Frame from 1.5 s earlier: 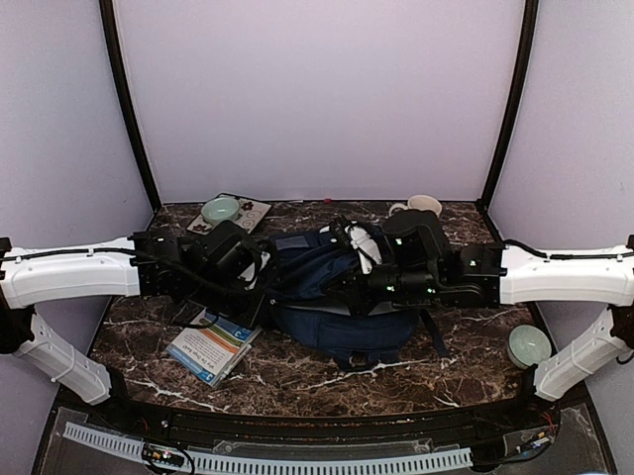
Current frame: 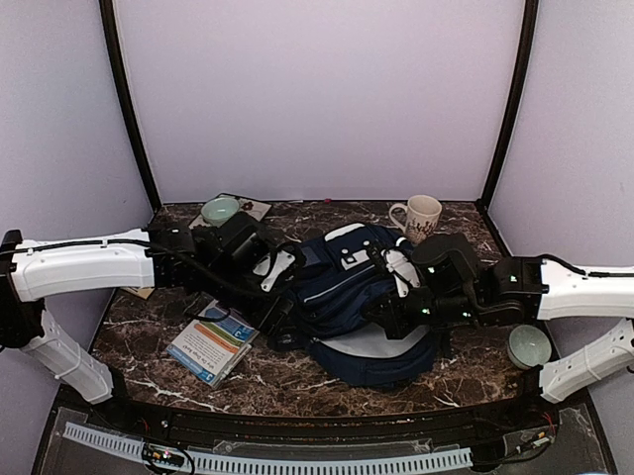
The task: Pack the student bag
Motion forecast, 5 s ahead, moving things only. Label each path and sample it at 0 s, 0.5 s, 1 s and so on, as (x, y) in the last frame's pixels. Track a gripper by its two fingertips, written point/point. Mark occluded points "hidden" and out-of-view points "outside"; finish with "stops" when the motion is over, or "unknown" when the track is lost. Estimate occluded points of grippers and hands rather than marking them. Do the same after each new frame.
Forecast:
yellow book: (151, 269) (151, 269) (151, 269) (151, 269) (149, 269) (150, 271) (171, 281) (181, 287) (194, 275) (210, 247) (241, 221)
Why Do Dogs Bark book: (217, 336) (217, 336) (217, 336) (217, 336) (217, 336) (217, 336) (217, 337) (219, 337) (226, 347) stops
white pen: hidden hidden hidden hidden hidden hidden hidden hidden (266, 378) (285, 382) (285, 382)
robot's left gripper: (275, 313)/(298, 329) (202, 326)/(235, 340) (171, 310)/(203, 315) (149, 266)/(176, 263) (130, 260)/(154, 255) (132, 266)/(152, 260) (154, 278)/(168, 277) (162, 283)/(163, 283) (174, 266)/(175, 265) (186, 239)/(187, 239) (212, 221)/(212, 220)
robot's right gripper: (363, 312)/(363, 312) (350, 311)/(353, 309) (354, 318)/(369, 310) (360, 323)/(377, 316) (368, 323)/(385, 316) (368, 318)/(385, 310) (364, 319)/(380, 311) (360, 321)/(376, 313) (350, 328)/(381, 315) (377, 297)/(419, 287) (348, 233)/(388, 235)

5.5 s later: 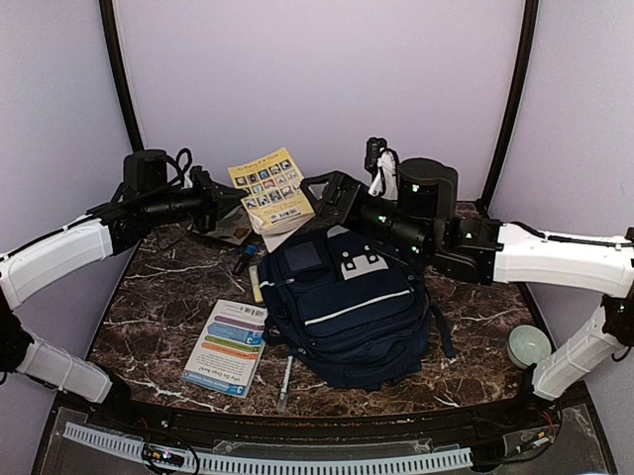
yellow book: (271, 194) (262, 178) (256, 170) (254, 168) (251, 164) (263, 159) (293, 168) (344, 180) (403, 194) (462, 207) (483, 239)
robot's left gripper: (246, 197)/(246, 195) (239, 186)/(239, 185) (230, 179)/(230, 178) (225, 178)/(225, 177) (218, 173)/(218, 172) (237, 172)/(237, 171) (265, 177)/(265, 176) (295, 186)/(296, 185) (287, 216)/(302, 196) (306, 212)/(340, 216) (369, 296)/(395, 326)
robot's right gripper: (301, 185)/(332, 201) (289, 174)/(313, 197) (297, 168)/(318, 189) (247, 180)/(259, 191) (268, 182)/(274, 190) (283, 174)/(285, 177) (318, 181)/(320, 186) (345, 189)/(346, 190) (411, 198)/(412, 199) (478, 207)/(479, 208) (512, 253)/(513, 254)

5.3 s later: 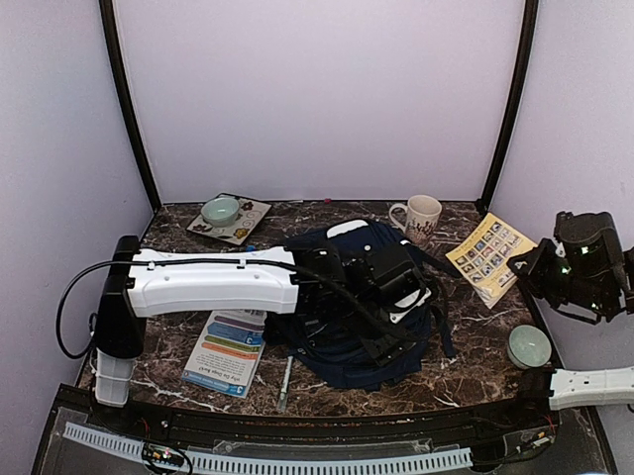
navy blue backpack: (344, 303) (344, 303) (345, 303) (341, 291) (341, 289) (342, 287) (344, 285) (346, 284) (345, 286) (339, 272) (338, 275)
yellow book: (491, 258) (488, 271) (484, 279) (459, 289) (427, 304) (401, 312) (397, 292) (393, 274) (388, 277) (355, 256) (356, 268)
robot's left gripper: (382, 322)/(404, 352) (377, 327)/(394, 350) (379, 321)/(381, 322) (359, 286)/(360, 287) (360, 263)/(361, 263) (369, 253)/(370, 254) (379, 244)/(380, 245) (381, 240)/(382, 240) (375, 240)/(377, 241) (366, 223)/(367, 223) (363, 230)/(364, 230)
robot's right gripper: (509, 262)/(510, 264) (509, 274)/(509, 276) (504, 282)/(505, 283) (482, 289)/(483, 290) (448, 319)/(449, 320) (430, 298)/(431, 299) (403, 280)/(404, 281) (408, 271)/(408, 272) (403, 277)/(404, 278) (367, 246)/(368, 247) (360, 239)/(377, 266)

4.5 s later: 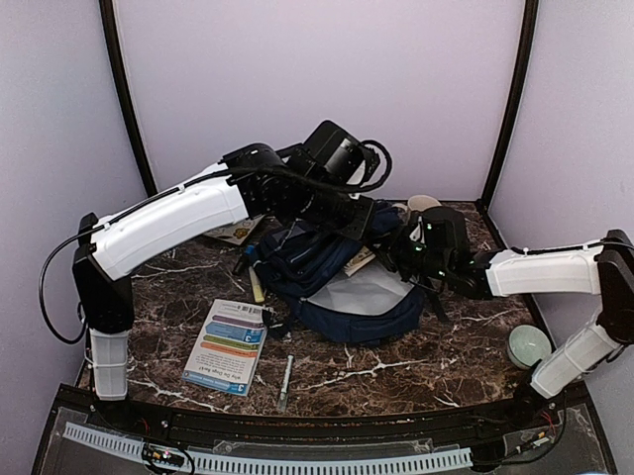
yellow book: (355, 255) (356, 268) (357, 280) (359, 290) hidden hidden hidden hidden hidden hidden hidden
Why Do Dogs Bark book: (226, 347) (226, 347) (226, 347) (226, 347) (226, 347) (226, 347) (226, 347) (224, 345) (219, 341) (213, 335) (207, 330)
robot's left gripper: (366, 223)/(368, 224) (363, 231)/(364, 231) (366, 239)/(367, 239) (367, 280)/(369, 281) (320, 269)/(360, 281) (225, 312)/(260, 329) (224, 345)/(252, 361) (227, 357)/(249, 373) (217, 351)/(234, 362) (212, 347)/(224, 357) (207, 342)/(216, 350)
robot's right gripper: (368, 245)/(368, 246) (361, 240)/(375, 262) (395, 247)/(419, 277) (447, 263)/(469, 294) (441, 278)/(466, 305) (426, 281)/(453, 306) (431, 276)/(456, 302) (437, 280)/(461, 306) stops

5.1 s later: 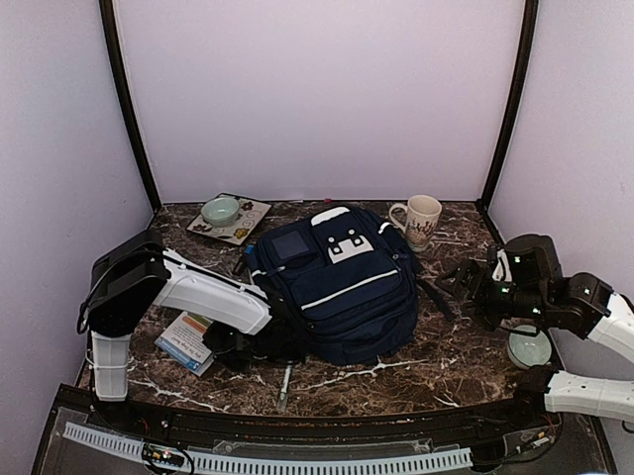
Why Do Dogs Bark book: (207, 330) (203, 321) (205, 309) (229, 271) (270, 208) (344, 149) (373, 133) (372, 125) (375, 120) (384, 111) (400, 109)
robot's left gripper: (205, 338)/(214, 347) (198, 332)/(207, 342) (206, 325)/(207, 326) (213, 268)/(214, 269) (233, 201)/(234, 201) (304, 161)/(306, 161) (347, 139)/(347, 139) (356, 122)/(356, 121) (362, 118)/(361, 117) (374, 108)/(374, 107) (381, 108)/(381, 107)
robot's right gripper: (437, 281)/(461, 307) (436, 285)/(461, 310) (435, 285)/(463, 309) (427, 282)/(456, 304) (421, 271)/(450, 292) (433, 258)/(462, 278) (467, 236)/(489, 259) (461, 201)/(460, 229) (441, 172)/(427, 207) (443, 150)/(416, 184) (454, 132)/(427, 160)

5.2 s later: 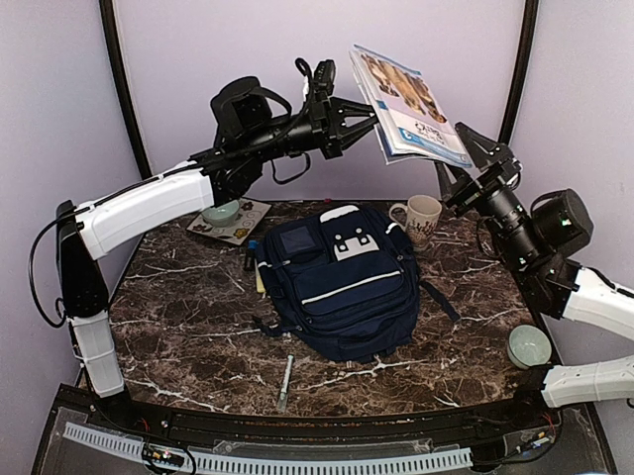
Why Do Dogs Bark book: (408, 110) (404, 125) (402, 133) (409, 151) (441, 184) (491, 183) (501, 201) (509, 219) (512, 233) (496, 245) (462, 267)
robot's left gripper: (384, 116)/(384, 116) (383, 136)/(383, 135) (386, 139)/(387, 139) (391, 163)/(391, 163) (357, 235)/(384, 237) (326, 244)/(365, 260) (361, 308)/(385, 335) (355, 314)/(372, 337) (356, 315)/(357, 316) (343, 287)/(344, 288) (343, 264)/(344, 264)
robot's right gripper: (455, 126)/(432, 150) (446, 139)/(434, 157) (443, 145)/(437, 155) (446, 169)/(446, 170) (465, 192)/(465, 193) (511, 186)/(511, 187) (536, 205)/(536, 206) (531, 224)/(532, 225) (535, 237)/(536, 238) (526, 236)/(526, 237) (483, 266)/(484, 267)

